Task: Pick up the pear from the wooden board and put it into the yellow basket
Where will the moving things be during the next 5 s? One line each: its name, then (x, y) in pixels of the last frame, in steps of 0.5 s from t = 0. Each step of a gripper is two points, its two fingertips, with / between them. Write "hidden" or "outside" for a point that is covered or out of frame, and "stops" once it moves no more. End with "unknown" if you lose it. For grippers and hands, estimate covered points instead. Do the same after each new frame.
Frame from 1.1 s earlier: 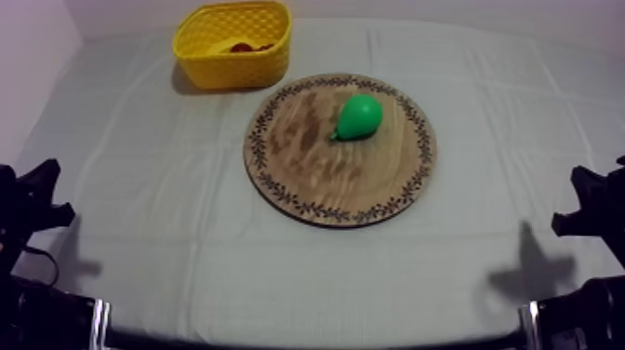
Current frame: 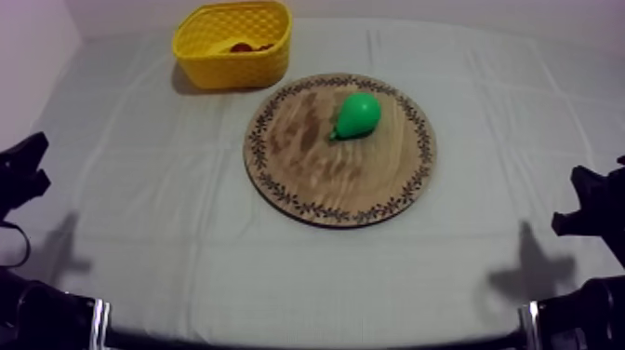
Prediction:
robot's left gripper: (47, 144)/(47, 144) (71, 53)/(71, 53) outside outside (341, 64)/(341, 64) (350, 84)/(361, 92) (316, 74)/(371, 110) (326, 81)/(376, 118) (337, 94)/(382, 130) (341, 104)/(383, 139) (344, 105)/(376, 129)

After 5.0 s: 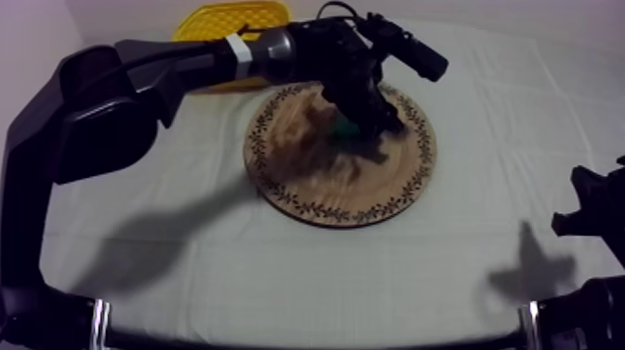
green pear: (356, 117) (289, 73) (222, 29) (207, 4) (231, 14) (238, 30) (233, 46) (226, 59) stops
robot's left gripper: (344, 105)/(376, 129) (319, 72)/(354, 93) (214, 31)/(253, 43) (193, 3)/(230, 9) (219, 13)/(253, 21) (230, 23)/(262, 30) (211, 15)/(260, 20) outside outside outside (28, 111)/(29, 111)

